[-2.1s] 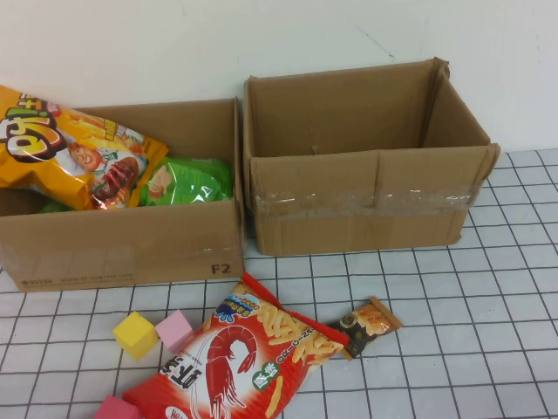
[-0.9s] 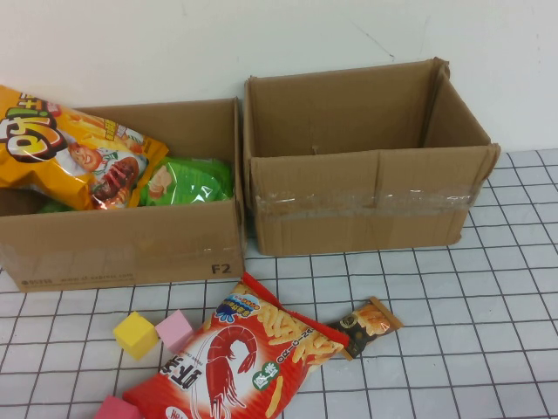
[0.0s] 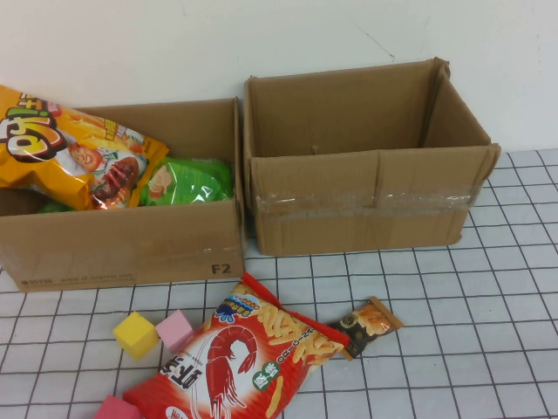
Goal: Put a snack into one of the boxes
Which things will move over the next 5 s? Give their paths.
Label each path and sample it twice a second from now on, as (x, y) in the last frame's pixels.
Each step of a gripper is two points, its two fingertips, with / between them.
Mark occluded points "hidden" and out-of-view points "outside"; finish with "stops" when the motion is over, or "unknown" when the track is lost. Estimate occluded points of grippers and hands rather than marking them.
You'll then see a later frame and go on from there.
red shrimp cracker bag: (234, 365) (234, 365) (234, 365) (234, 365) (234, 365) (234, 365) (247, 355) (257, 345) (261, 339) (277, 342) (292, 344)
light pink cube: (174, 331) (174, 331) (174, 331) (174, 331) (174, 331) (174, 331) (180, 329) (184, 320) (185, 310) stops
pinkish red cube: (117, 417) (117, 417) (117, 417) (117, 417) (117, 417) (117, 417) (120, 413) (124, 401) (127, 389) (129, 390) (132, 391)
robot's left gripper: outside outside outside (79, 360)/(79, 360) (142, 375)/(145, 372) (151, 395)/(177, 362) (170, 373)/(189, 339) (178, 364)/(194, 329) (178, 339)/(195, 309) (203, 321)/(205, 318) (226, 316)/(227, 314)

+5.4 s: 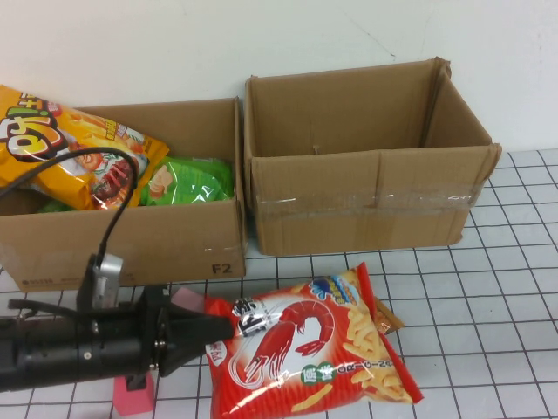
red shrimp cracker bag: (304, 347) (288, 190) (260, 105) (214, 127) (168, 148) (149, 157) stops
robot's left gripper: (234, 307)/(234, 305) (214, 185)/(215, 183) outside (71, 78)/(71, 76) (70, 111)/(79, 83) (32, 41)/(34, 37) outside outside (14, 346)/(15, 346) (29, 359)/(29, 359) (30, 358)/(30, 358)
robot's right gripper: outside outside outside outside outside outside outside (523, 355)/(548, 320) (419, 318)/(436, 280) (342, 320)/(369, 278) (341, 332)/(368, 292)

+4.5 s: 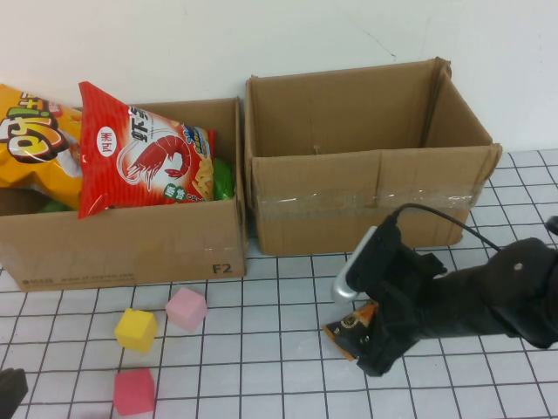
small black and orange snack packet: (364, 327) (362, 326) (361, 327) (358, 328) (358, 328) (354, 329) (354, 326) (358, 325) (359, 325) (365, 317) (360, 314)
robot's right gripper: (342, 320)/(369, 278) (341, 332)/(368, 292) (349, 318)/(363, 297) (344, 298)/(356, 277) (339, 323)/(371, 281) (343, 336)/(377, 299) (349, 327)/(371, 302) (341, 294)/(358, 273) (336, 310)/(365, 277) (350, 328)/(382, 288) (356, 319)/(374, 296)

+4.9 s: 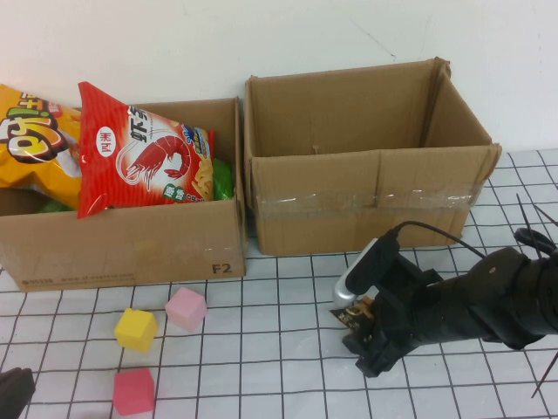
small black and orange snack packet: (360, 318) (357, 297) (398, 173) (397, 95) (360, 87) hidden hidden hidden hidden hidden hidden
robot's left gripper: (37, 359)/(37, 359) (37, 359)/(37, 359) (37, 358)/(37, 358) (38, 358)/(38, 358) (38, 358)/(38, 358) (35, 355)/(35, 355) outside outside outside outside outside
robot's right gripper: (353, 325)/(376, 296) (355, 294)/(369, 276) (354, 225)/(371, 205) (393, 59)/(421, 41) (348, 90)/(374, 77) (343, 82)/(375, 70) outside (510, 158)/(510, 158) outside outside outside

